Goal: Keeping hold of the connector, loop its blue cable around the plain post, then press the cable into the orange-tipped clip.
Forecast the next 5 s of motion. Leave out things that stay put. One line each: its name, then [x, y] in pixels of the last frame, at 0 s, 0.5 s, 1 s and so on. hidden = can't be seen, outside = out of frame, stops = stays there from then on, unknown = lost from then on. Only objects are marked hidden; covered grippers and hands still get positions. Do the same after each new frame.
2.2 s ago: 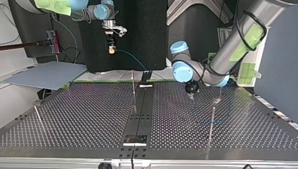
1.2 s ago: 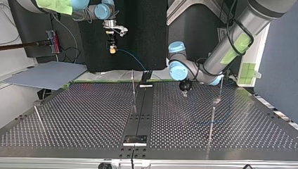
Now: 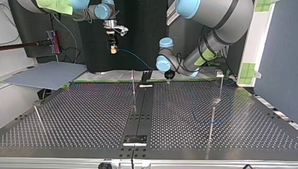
robot's left gripper: [171, 81] [157, 72] [150, 68] [145, 65] [143, 66] [142, 66] [140, 65] [139, 69] [144, 75] [146, 78] [146, 82]
robot's right gripper: [115, 50] [116, 51] [117, 52] [119, 52] [119, 52] [119, 52] [118, 53] [118, 59] [117, 62] [114, 66] [112, 68]

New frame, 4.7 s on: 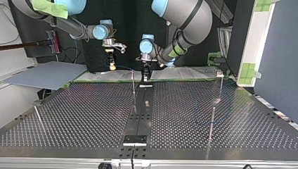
blue cable with connector: [188, 90] [185, 90] [182, 92] [180, 94] [178, 95] [178, 94] [179, 93] [181, 92] [181, 91] [182, 91] [181, 95]
robot's left gripper: [146, 80] [146, 84] [145, 89] [148, 90] [149, 90] [148, 88] [148, 84] [147, 75] [148, 63] [144, 65] [144, 67]
robot's right gripper: [113, 67] [111, 70] [108, 76] [105, 78] [102, 79] [102, 79] [102, 79] [102, 79] [103, 78] [105, 75] [106, 76]

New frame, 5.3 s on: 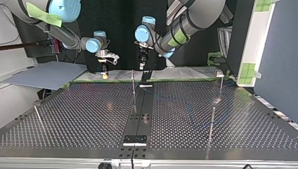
blue cable with connector: [180, 97] [181, 97] [181, 96] [181, 94] [182, 93] [183, 93] [184, 92] stops
robot's right gripper: [106, 76] [107, 76] [107, 75] [108, 75] [108, 75] [107, 75] [109, 74] [110, 72] [111, 70] [112, 69] [114, 69]

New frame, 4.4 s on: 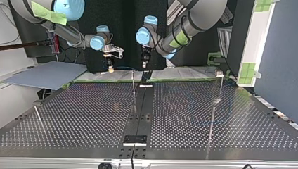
robot's left gripper: [145, 64] [147, 68] [144, 74] [143, 83] [149, 79] [150, 81] [152, 80] [153, 75] [154, 73] [151, 76] [149, 78]

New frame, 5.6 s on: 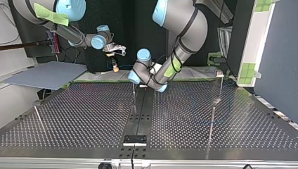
blue cable with connector: [185, 91] [184, 91] [184, 91] [181, 90] [180, 88] [180, 85] [181, 83] [186, 81] [189, 80] [191, 78] [191, 78]
robot's left gripper: [150, 76] [156, 68] [157, 66] [157, 60] [156, 59] [155, 58] [154, 60] [155, 65] [153, 67] [151, 66] [149, 63]
robot's right gripper: [116, 68] [116, 68] [117, 68] [117, 68] [117, 68] [117, 68] [117, 68] [115, 69] [112, 69] [111, 70] [110, 71]

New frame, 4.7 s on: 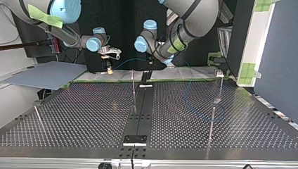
robot's left gripper: [151, 63] [148, 65] [145, 72] [145, 74] [146, 74] [148, 77] [149, 77] [150, 72] [149, 70] [147, 71] [147, 74]
robot's right gripper: [111, 71] [109, 72] [108, 73] [107, 73] [107, 74] [106, 75] [106, 75] [106, 72] [105, 71] [104, 73] [101, 75]

